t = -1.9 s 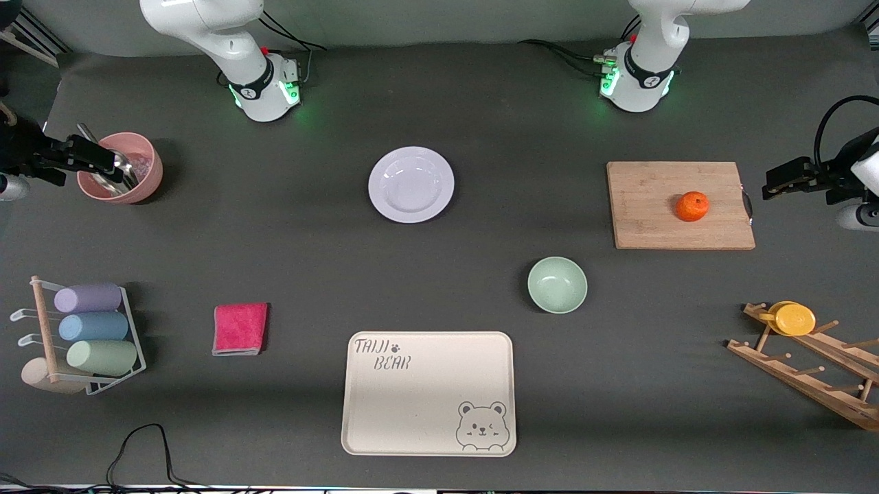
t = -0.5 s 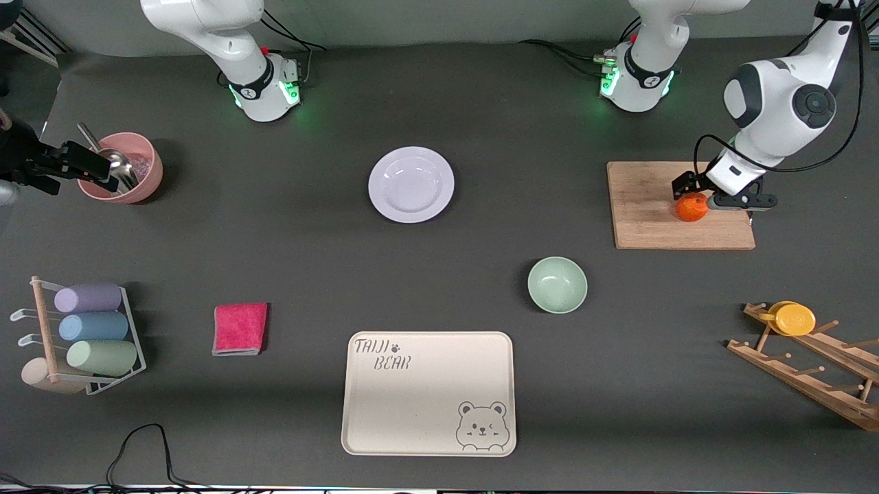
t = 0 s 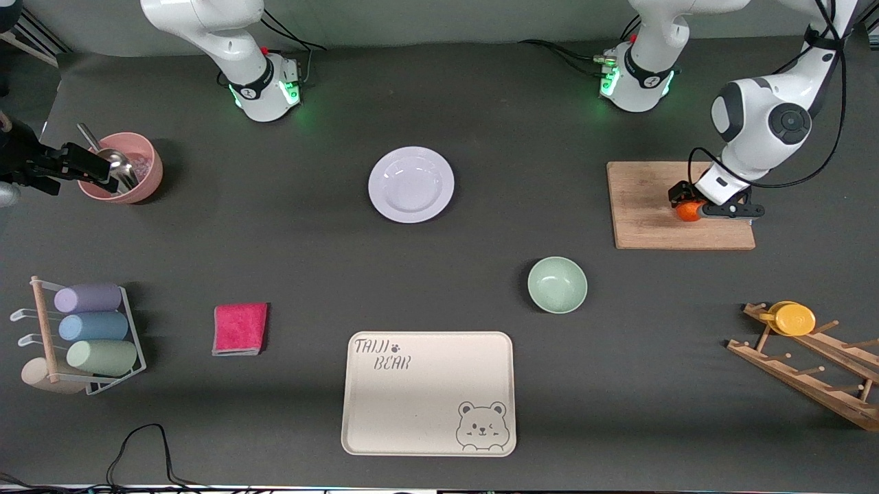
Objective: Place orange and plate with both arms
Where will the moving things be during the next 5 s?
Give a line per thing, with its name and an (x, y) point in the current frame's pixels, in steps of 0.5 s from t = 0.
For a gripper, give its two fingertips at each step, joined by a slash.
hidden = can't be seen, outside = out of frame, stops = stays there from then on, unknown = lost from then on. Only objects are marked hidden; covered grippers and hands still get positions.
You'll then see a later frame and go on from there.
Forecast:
orange: (689, 207) (695, 207) (678, 210) (578, 185) (507, 167) hidden (411, 181) (393, 177) stops
robot's left gripper: (675, 205)/(712, 205) (684, 205)/(710, 205) (666, 209)/(695, 205) (562, 195)/(589, 184) (457, 163)/(481, 150) (411, 195)/(434, 183) (398, 177)/(422, 166) (403, 184)/(435, 168) (476, 236)/(512, 214) (630, 269)/(675, 250) (767, 237)/(820, 230)
robot's right gripper: (61, 190)/(115, 188) (66, 193)/(119, 191) (68, 194)/(121, 192) (93, 201)/(141, 196) (134, 206)/(176, 200) (191, 213)/(223, 209) (227, 232)/(248, 225) (264, 236)/(281, 232) (292, 226)/(306, 223) (328, 214)/(338, 213) (337, 210)/(346, 204)

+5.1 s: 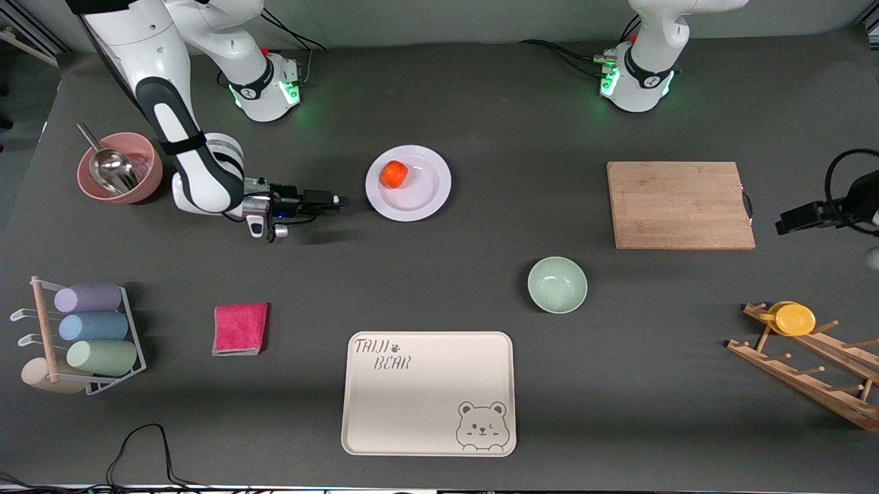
orange: (394, 174) (394, 174) (394, 174) (395, 174) (404, 171) (424, 187) (427, 205) (426, 252) (433, 309) (429, 372) (430, 396)
pale lavender plate: (408, 182) (408, 182) (408, 182) (408, 182) (412, 181) (412, 181) (416, 199) (415, 242) (423, 294) (421, 358) (424, 383)
robot's left gripper: (778, 231)/(831, 224) (770, 212)/(824, 209) (768, 210)/(822, 206) (767, 208)/(821, 204) (766, 208)/(819, 204) (762, 208)/(816, 205) (761, 208)/(814, 205) (756, 210)/(809, 207) stops
robot's right gripper: (339, 209)/(348, 202) (357, 207)/(366, 197) (367, 205)/(375, 193) (380, 196)/(387, 186) (385, 191)/(386, 190) (385, 191)/(386, 190) (387, 206)/(387, 205) (377, 253)/(377, 252) (383, 304)/(384, 303) (383, 370)/(383, 370) (388, 389)/(389, 390)

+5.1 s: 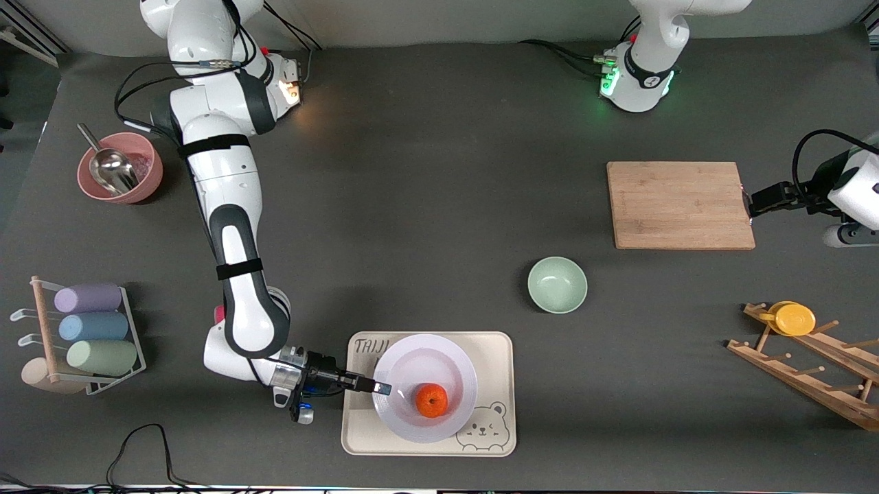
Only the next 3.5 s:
robot's right gripper: (389, 390)/(390, 391) (394, 391)/(395, 391) (392, 391)/(398, 390) (374, 396)/(388, 393) (350, 394)/(376, 383) (305, 351)/(340, 334) (237, 290)/(279, 273) (174, 229)/(223, 214)

